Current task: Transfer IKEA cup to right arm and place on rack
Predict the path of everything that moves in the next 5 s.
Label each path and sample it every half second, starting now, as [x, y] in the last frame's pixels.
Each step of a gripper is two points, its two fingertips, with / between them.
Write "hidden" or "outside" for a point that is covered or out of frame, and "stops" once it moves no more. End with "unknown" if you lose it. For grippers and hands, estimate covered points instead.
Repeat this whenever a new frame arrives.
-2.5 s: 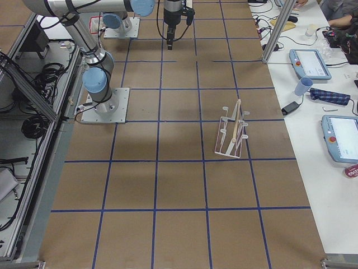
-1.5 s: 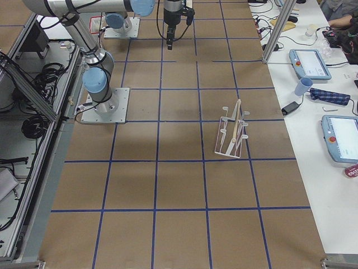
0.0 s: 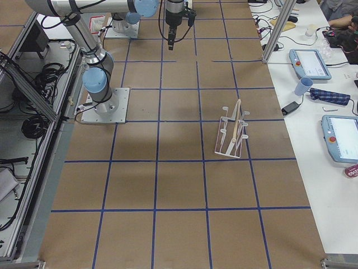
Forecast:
robot's left gripper: outside outside outside outside outside outside outside outside outside outside [184, 1]/[184, 0]
robot's right gripper: [173, 39]/[171, 50] [172, 40]/[169, 51] [170, 41]/[168, 52] [169, 42]/[167, 52] [170, 40]/[168, 51] [174, 33]/[171, 46] [179, 16]/[177, 32] [183, 1]/[180, 19] [186, 3]/[183, 20] outside/[183, 16] outside/[186, 15]

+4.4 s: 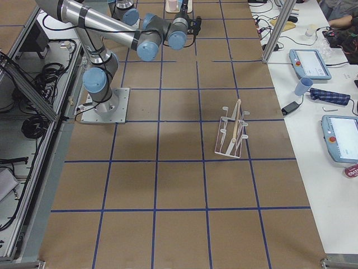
robot's left gripper: outside outside [185, 5]/[185, 4] [185, 4]/[185, 3] [183, 6]/[184, 5] stops
robot's right gripper: [186, 0]/[183, 17] outside/[185, 15] [190, 2]/[186, 17] [190, 3]/[187, 18] outside/[185, 15] outside/[184, 12] outside/[184, 14] outside/[184, 12] outside/[181, 13] outside/[180, 13] outside/[180, 9]

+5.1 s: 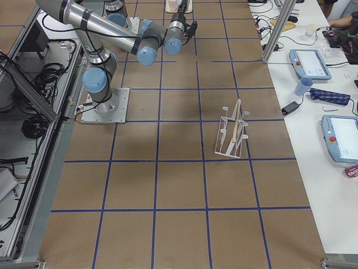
pale grey IKEA cup: [182, 4] [182, 4] [186, 4] [189, 4] [190, 20] [189, 40] [190, 60] [202, 82] [213, 91] [218, 98] [222, 104]
robot's left gripper: [183, 6]/[183, 6] [182, 8]/[183, 4] [182, 8]/outside [182, 3]/outside outside outside/[187, 1] outside outside stops
robot's right gripper: outside/[180, 9] outside/[180, 9] outside/[181, 8] [189, 2]/[185, 11] [193, 14]/[188, 24] [193, 33]/[188, 44] [190, 58]/[188, 68] [203, 75]/[204, 83] [215, 84]/[217, 92] [223, 88]/[226, 96] [224, 96]/[226, 105]

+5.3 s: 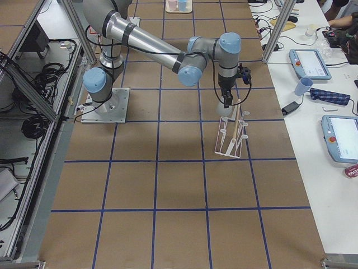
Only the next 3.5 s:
robot's right gripper: [224, 98]/[226, 107] [224, 100]/[226, 109] [224, 102]/[226, 111] [225, 105]/[227, 114] [223, 98]/[226, 111] [210, 68]/[212, 81] [196, 39]/[196, 51] [182, 33]/[182, 45]

